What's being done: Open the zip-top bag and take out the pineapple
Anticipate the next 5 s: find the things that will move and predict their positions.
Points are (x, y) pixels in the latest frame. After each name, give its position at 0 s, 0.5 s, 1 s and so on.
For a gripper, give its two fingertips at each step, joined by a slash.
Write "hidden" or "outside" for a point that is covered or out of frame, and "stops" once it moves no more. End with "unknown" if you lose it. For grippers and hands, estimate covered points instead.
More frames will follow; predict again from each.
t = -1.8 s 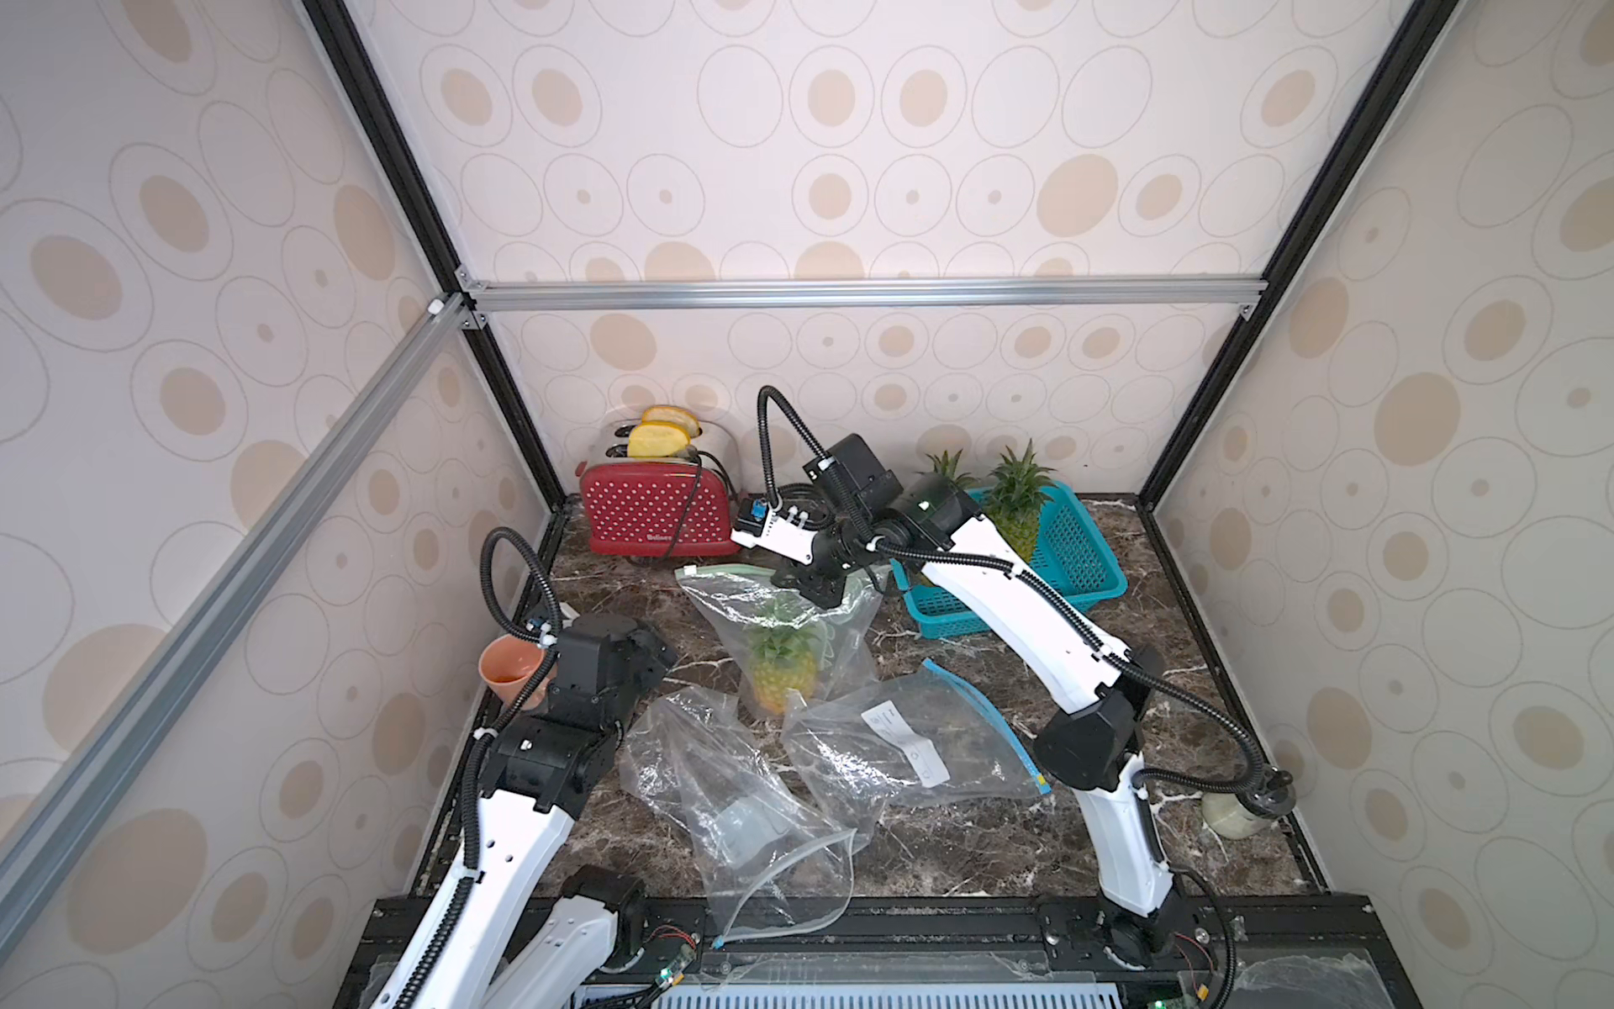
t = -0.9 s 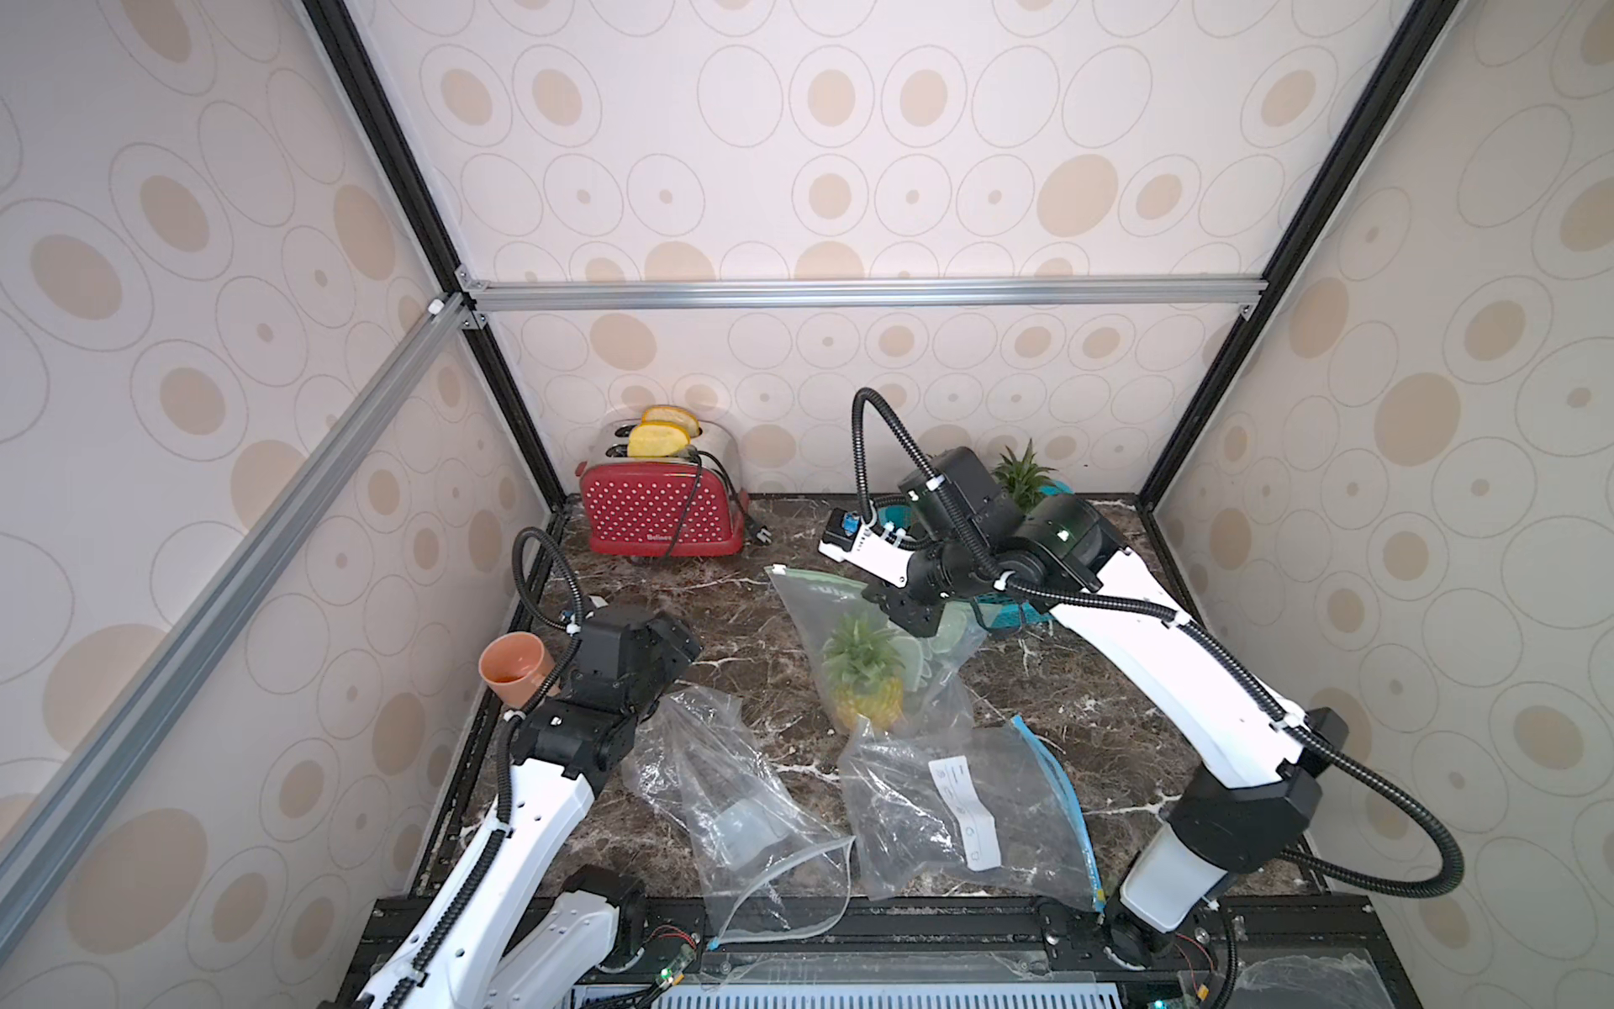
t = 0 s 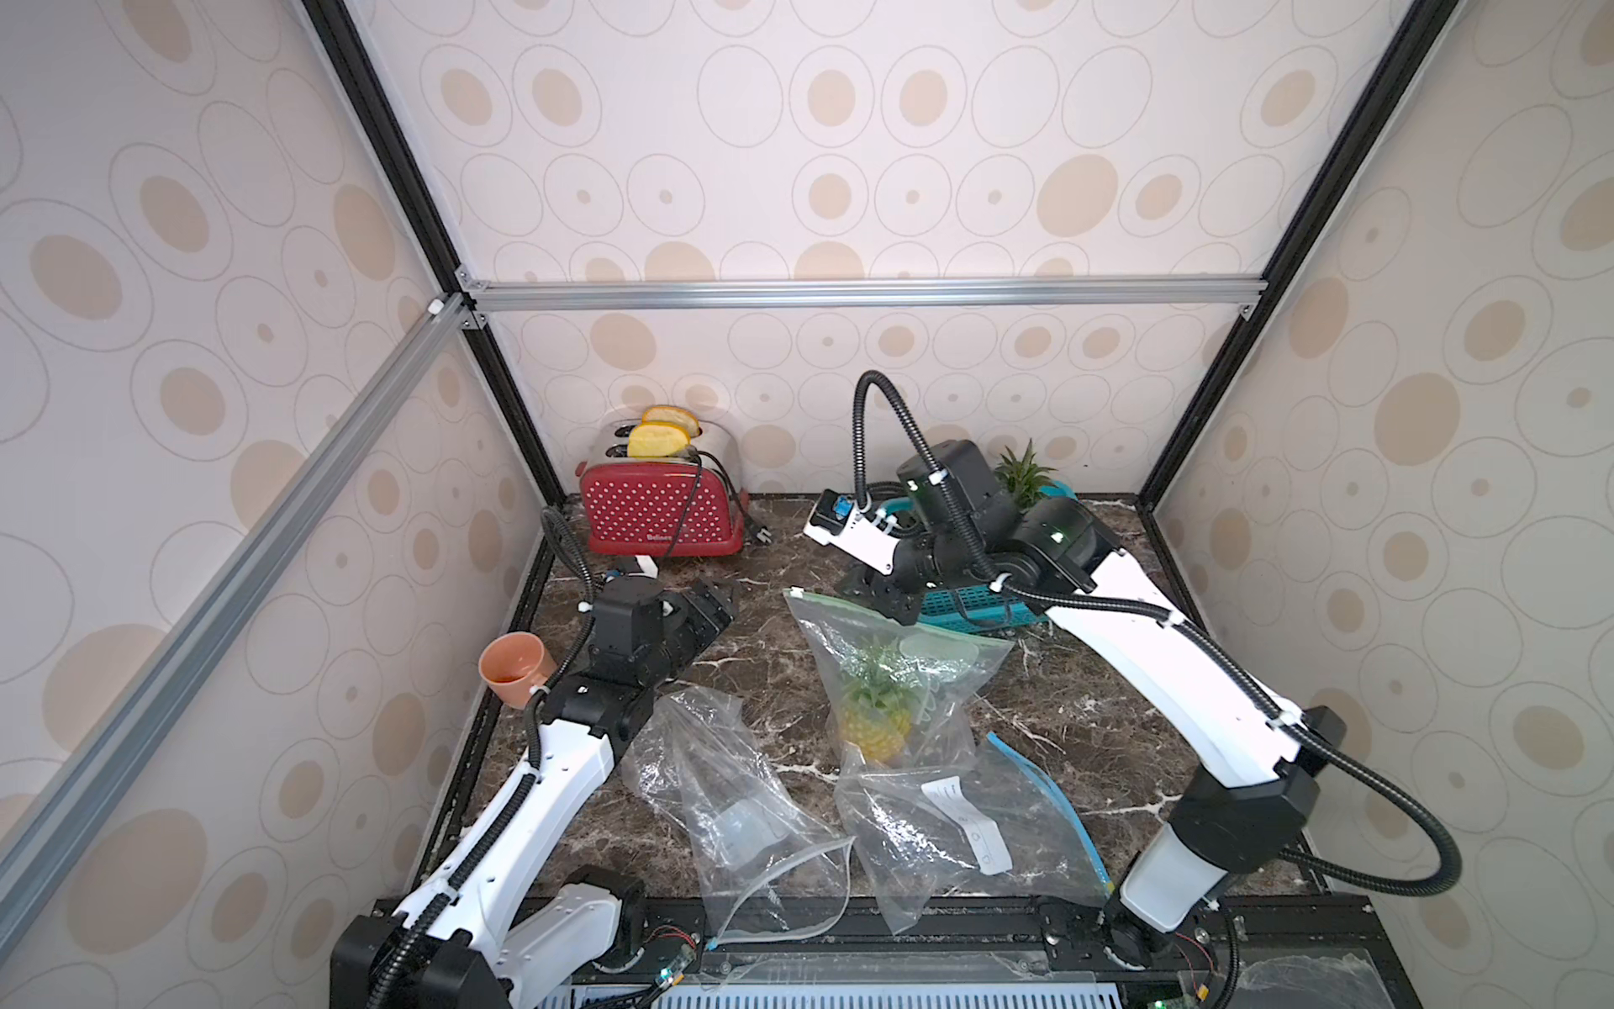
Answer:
small pineapple: (878, 709) (878, 709) (878, 709) (878, 709) (878, 706) (878, 706) (873, 706) (864, 703) (857, 699) (853, 693) (841, 689)
clear bag with green zip: (895, 676) (895, 676) (895, 676) (898, 676) (900, 676) (900, 676) (900, 676) (894, 673) (886, 669) (877, 666) (857, 664)
left gripper: (714, 593)/(731, 613) (712, 591)/(729, 611) (708, 594)/(725, 614) (721, 590)/(741, 608) (762, 610)/(774, 628) (799, 615)/(808, 630) (817, 598)/(822, 605) (809, 601)/(814, 607) (800, 605)/(805, 610) (791, 608)/(796, 613) (765, 607)/(770, 612)
right gripper: (865, 600)/(893, 618) (821, 602)/(851, 618) (804, 601)/(832, 616) (804, 600)/(825, 613) (810, 600)/(822, 608) (810, 600)/(822, 608) (822, 600)/(830, 608) (822, 604)/(830, 610) (841, 605)/(848, 610) (883, 606)/(890, 612) (951, 615)/(958, 623)

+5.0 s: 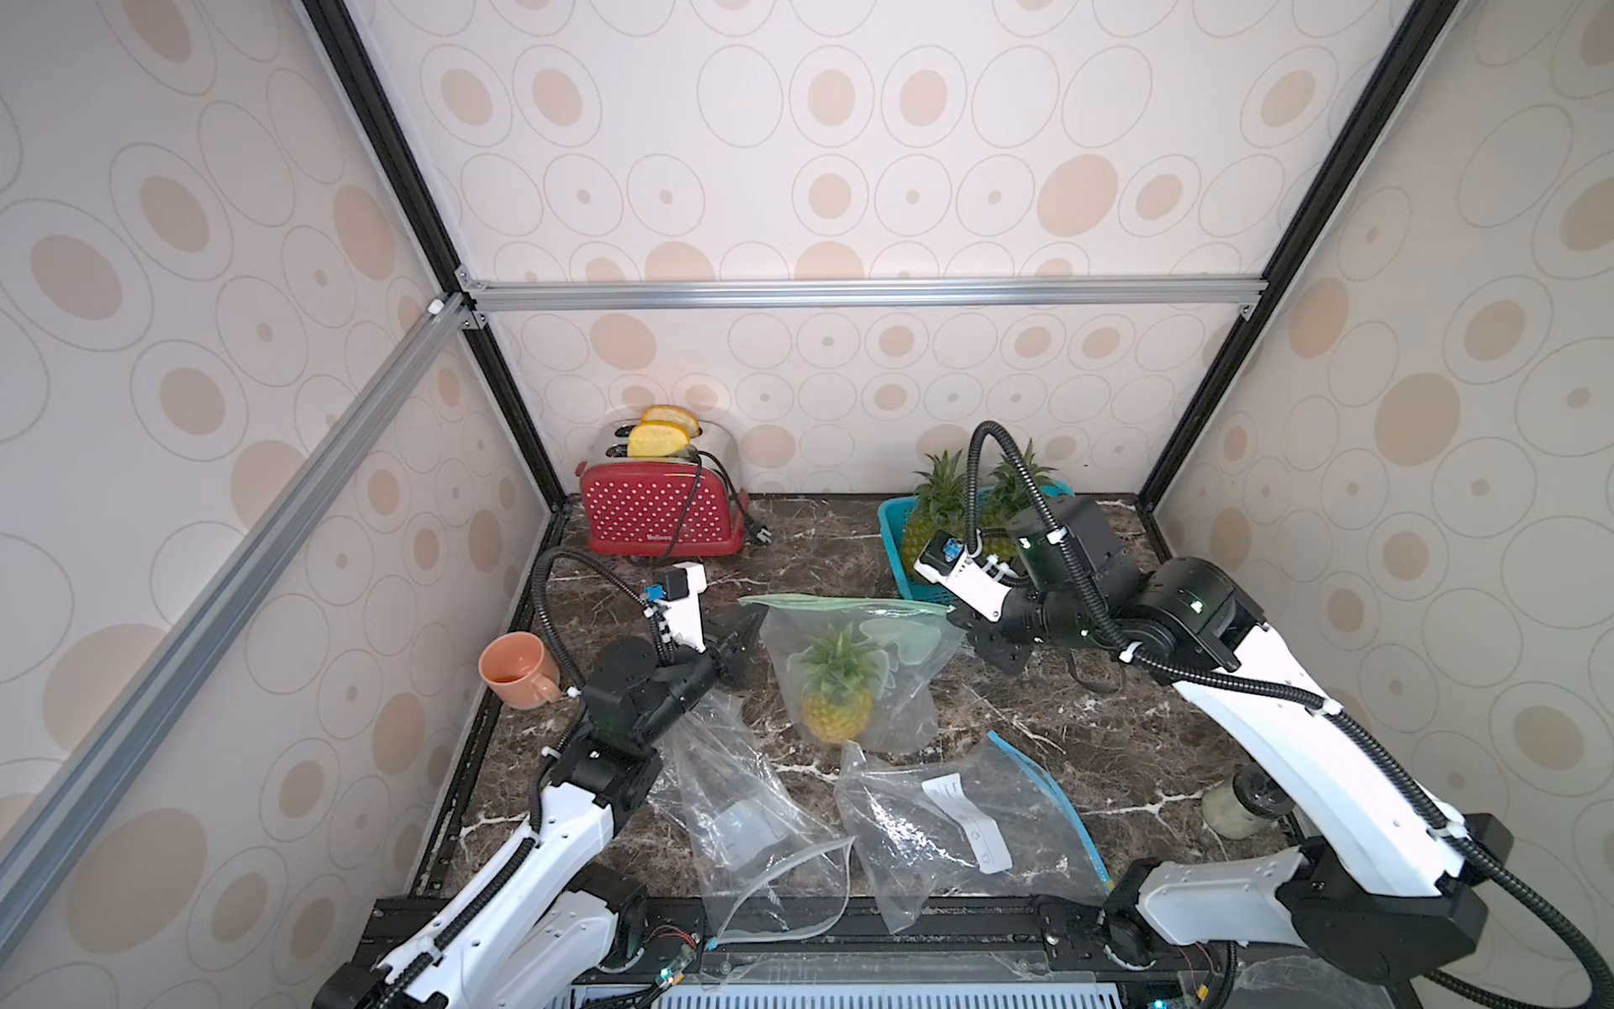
right gripper: (953, 615)/(961, 623) (953, 603)/(964, 614) (914, 584)/(934, 604) (842, 592)/(869, 611) (825, 602)/(853, 619) (821, 603)/(847, 621) (816, 599)/(841, 617) (816, 605)/(842, 623) (815, 601)/(840, 618) (809, 596)/(836, 614) (801, 601)/(829, 619)

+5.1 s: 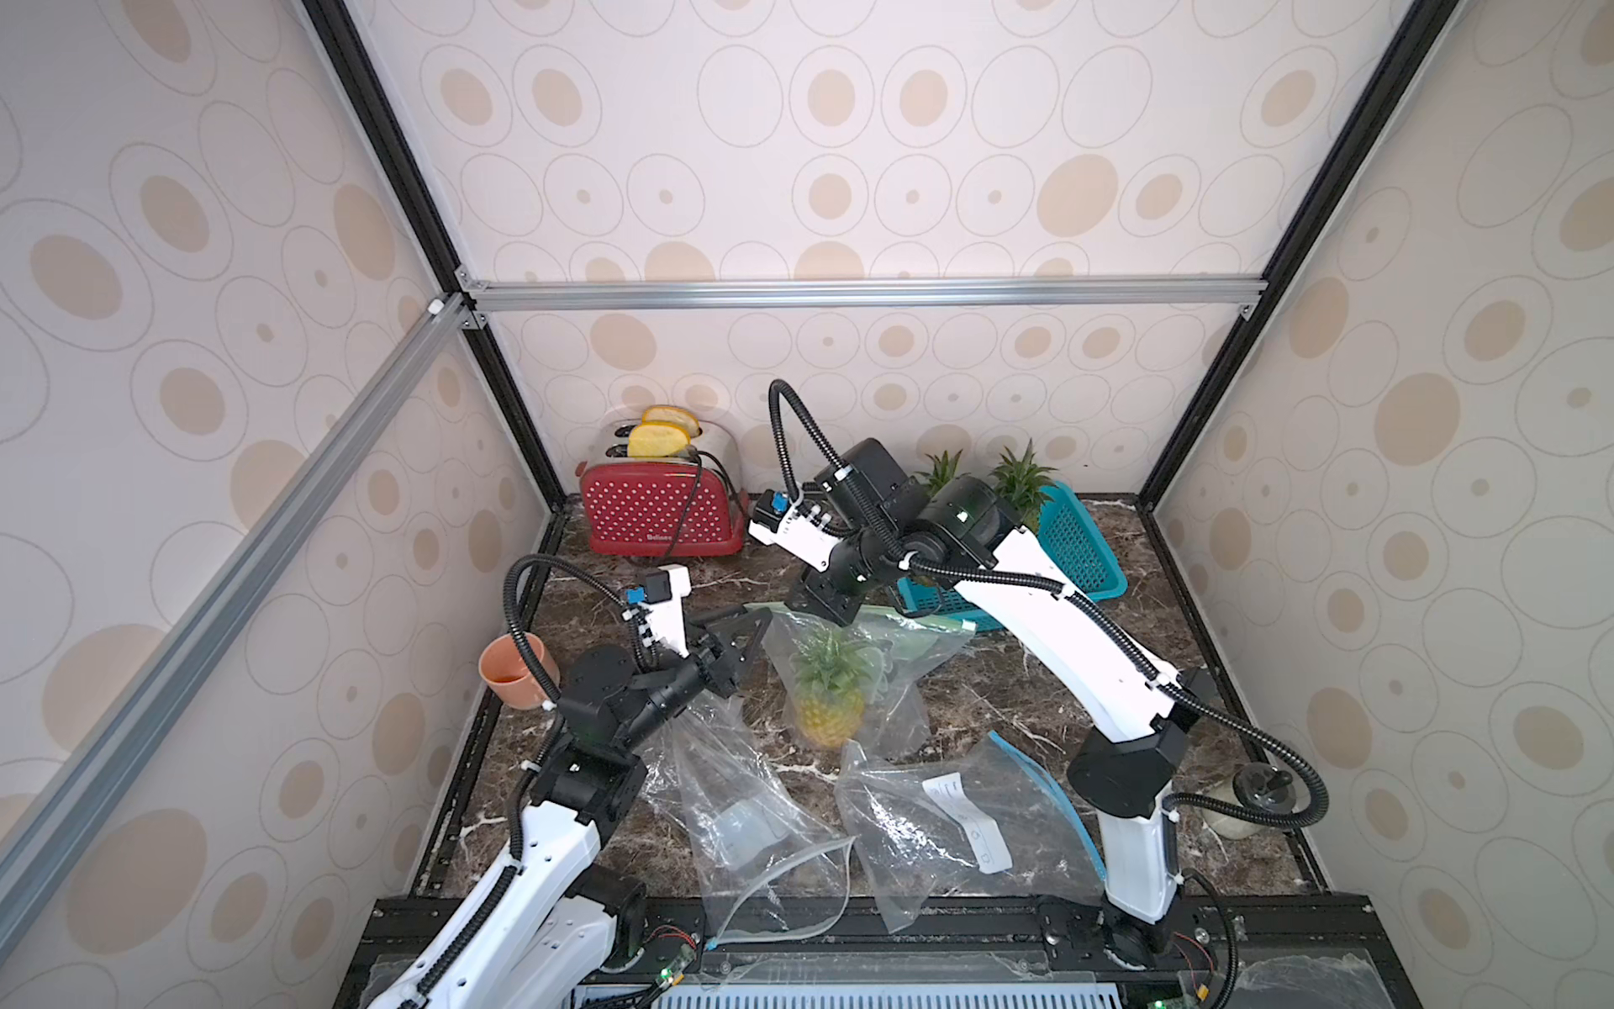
right gripper: (799, 603)/(827, 621) (807, 618)/(827, 631) (827, 618)/(837, 626) (825, 603)/(835, 610) (818, 592)/(828, 600) (818, 595)/(829, 603) (820, 602)/(832, 611) (822, 609)/(834, 619) (805, 619)/(822, 629) (790, 631)/(811, 641) (784, 643)/(808, 653)

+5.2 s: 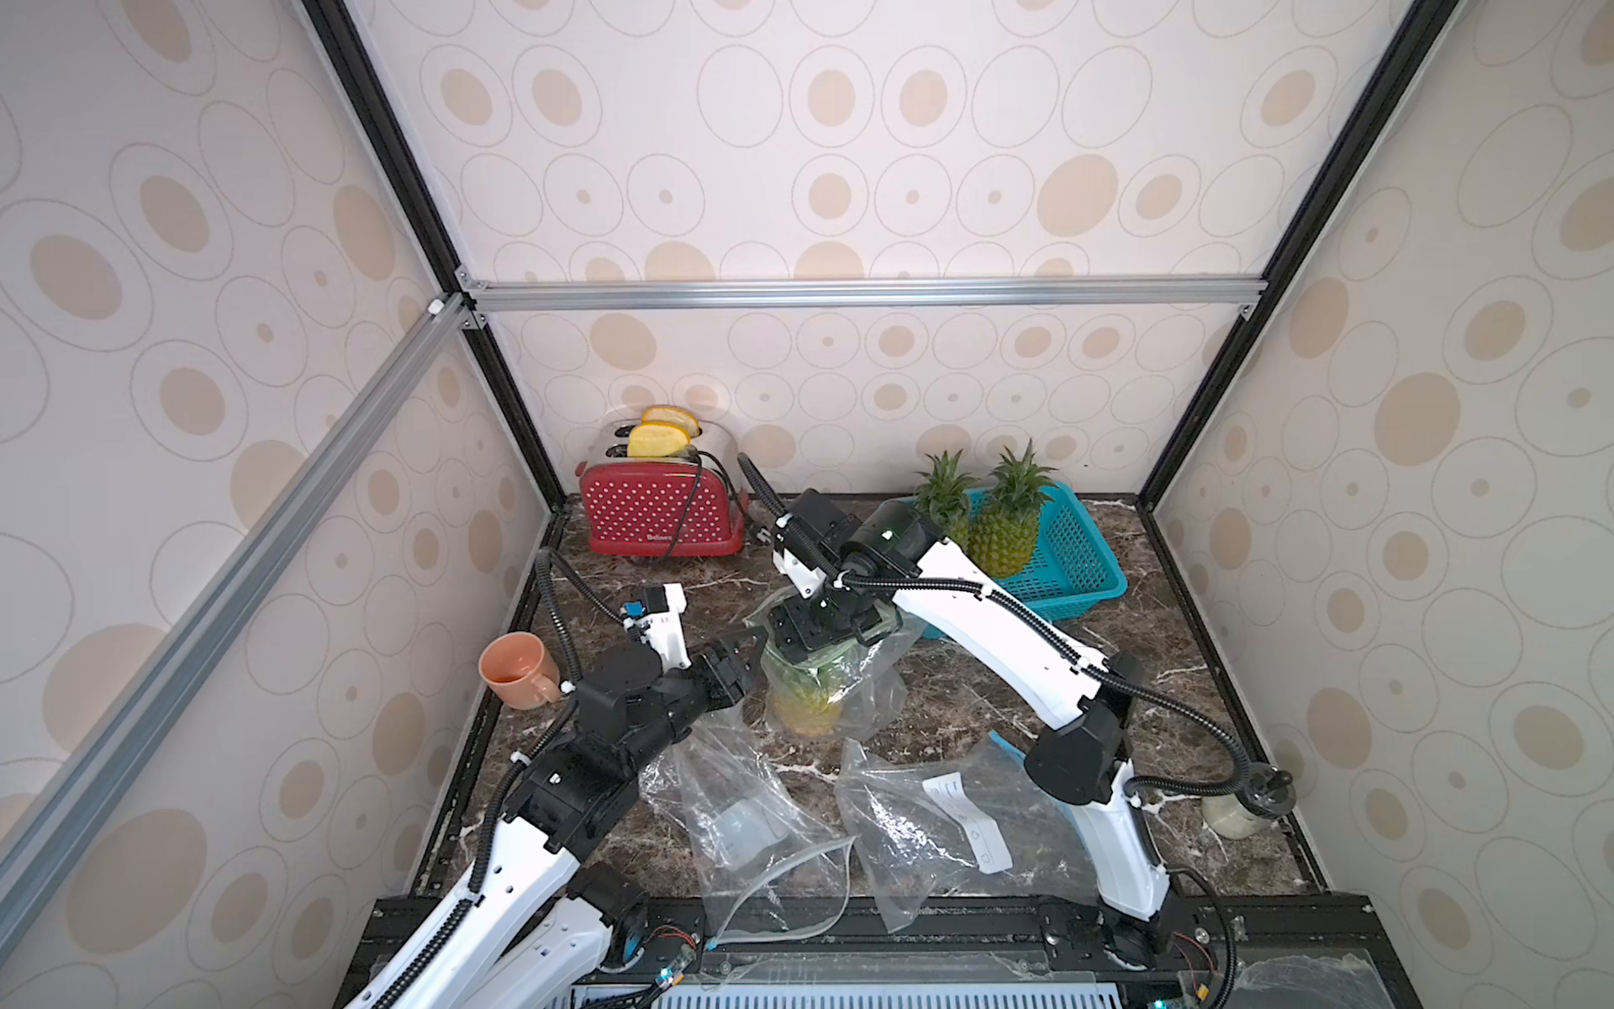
small pineapple: (810, 684) (812, 680) (826, 660) (857, 612) (857, 578) (848, 569) (839, 557) (837, 554) (837, 557) (861, 549) (907, 534)
clear bag with green zip: (832, 661) (830, 665) (842, 648) (868, 610) (868, 588) (855, 586) (852, 578) (854, 575) (861, 573) (830, 595) (819, 597)
left gripper: (751, 636)/(759, 646) (748, 643)/(755, 653) (742, 647)/(754, 662) (738, 634)/(763, 659) (746, 598)/(777, 623) (743, 602)/(774, 626) (757, 603)/(781, 615) (774, 597)/(788, 598) (783, 609)/(791, 613) (740, 629)/(747, 636) (729, 630)/(736, 637)
right gripper: (782, 648)/(807, 658) (786, 663)/(814, 671) (814, 642)/(835, 648) (856, 591)/(870, 599) (868, 557)/(880, 568) (860, 547)/(873, 559) (853, 535)/(866, 547) (852, 530)/(865, 542) (852, 532)/(865, 544) (881, 526)/(893, 539) (924, 515)/(936, 528)

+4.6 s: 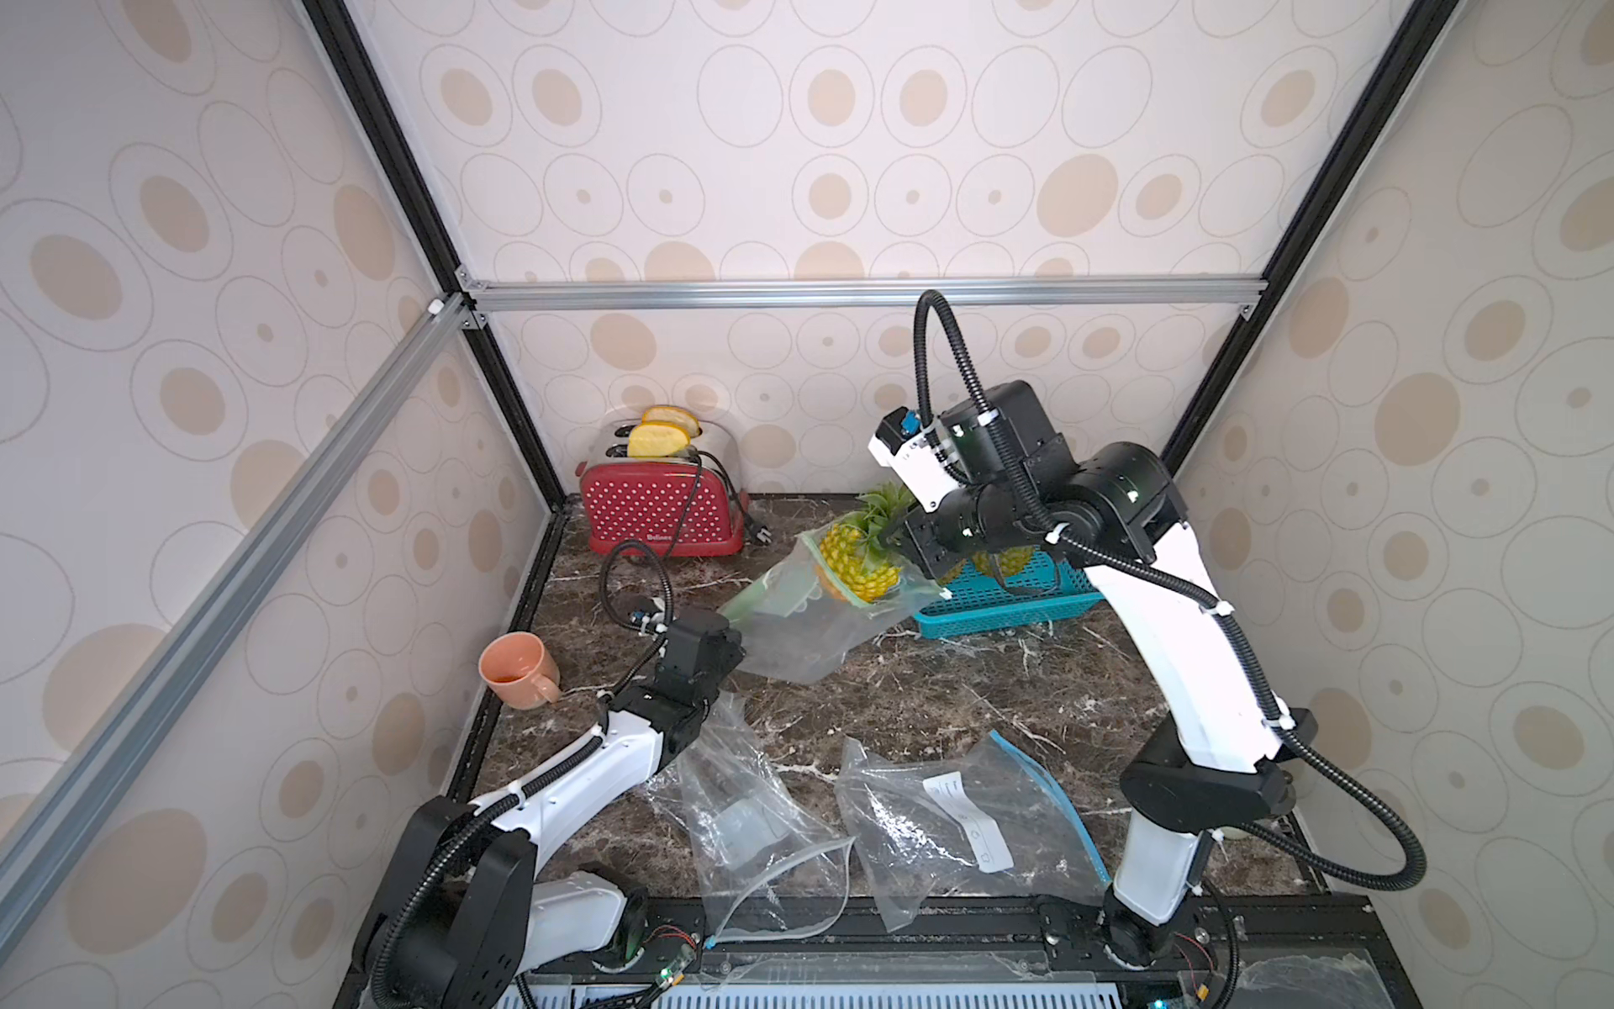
small pineapple: (868, 547) (917, 531) (967, 515) (1004, 506) (996, 526) (988, 546) (984, 560) (986, 563) (988, 563) (987, 625) (982, 602)
clear bag with green zip: (822, 600) (818, 597) (813, 593) (810, 587) (812, 573) (814, 558) stops
left gripper: (729, 633)/(736, 641) (729, 629)/(736, 636) (729, 624)/(736, 632) (726, 619)/(734, 627) (714, 610)/(725, 619) (701, 602)/(716, 612) (695, 608)/(712, 619) (695, 612)/(714, 624) (696, 615)/(718, 627) (688, 688)/(715, 685) (684, 710)/(712, 703)
right gripper: (888, 525)/(900, 537) (933, 513)/(945, 526) (978, 501)/(990, 514) (1012, 495)/(1024, 507) (1001, 510)/(1015, 520) (991, 524)/(1006, 532) (985, 535)/(1000, 543) (987, 541)/(1002, 549) (990, 546)/(1005, 554) (1005, 592)/(1018, 601) (1001, 560)/(1013, 571)

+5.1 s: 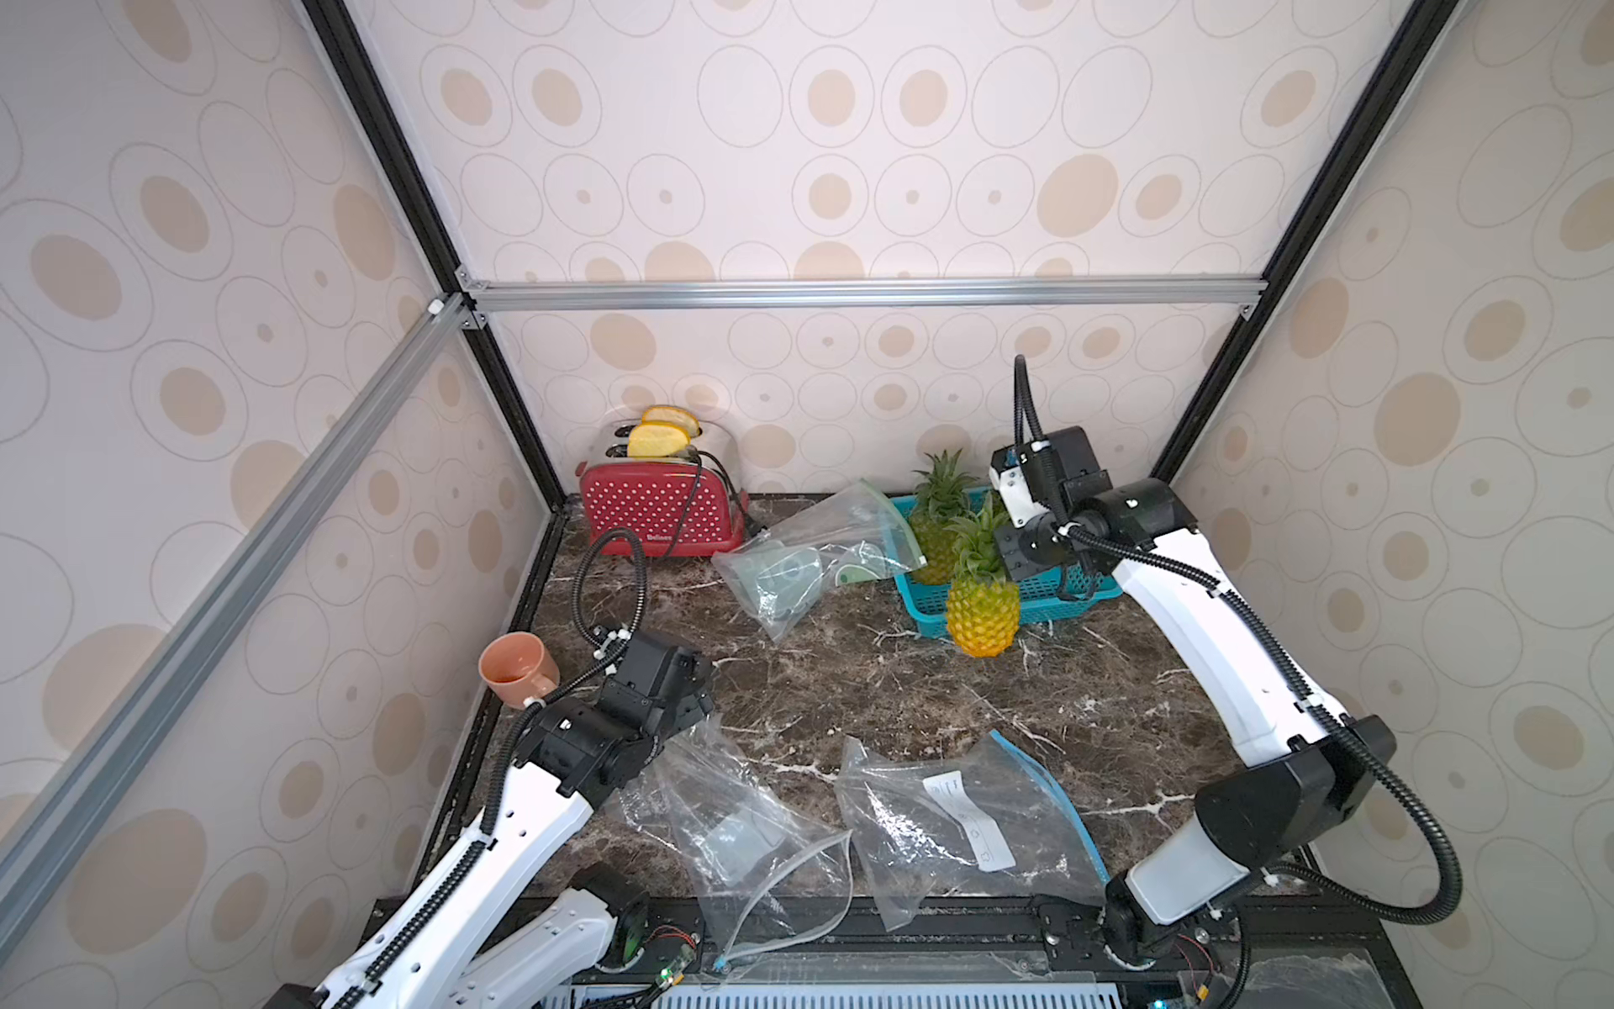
small pineapple: (981, 593) (994, 550) (996, 575) (994, 578) (986, 570) stops
clear labelled bag with blue zip: (966, 825) (966, 825) (966, 825) (966, 825) (966, 825) (966, 825) (966, 825) (963, 824) (940, 755) (929, 692) (933, 686)
crumpled clear zip bag: (731, 835) (731, 835) (731, 835) (731, 835) (731, 835) (733, 837) (738, 844) (747, 840) (769, 785) (767, 739) (754, 732)
left gripper: (683, 711)/(711, 704) (684, 711)/(712, 703) (689, 706)/(716, 699) (694, 701)/(721, 694) (694, 701)/(721, 694) (695, 714)/(724, 706) (700, 761)/(733, 750) (717, 782)/(743, 772) (751, 724)/(764, 716) (742, 670)/(763, 661) (721, 658)/(751, 648)
right gripper: (999, 550)/(1011, 560) (1015, 515)/(1028, 526) (1009, 532)/(1026, 545) (1004, 563)/(1021, 573) (986, 552)/(1001, 560) (974, 571)/(994, 583) (931, 719)/(958, 737) (902, 806)/(927, 824) (894, 733)/(907, 743) (958, 677)/(973, 702) (1019, 681)/(1037, 719)

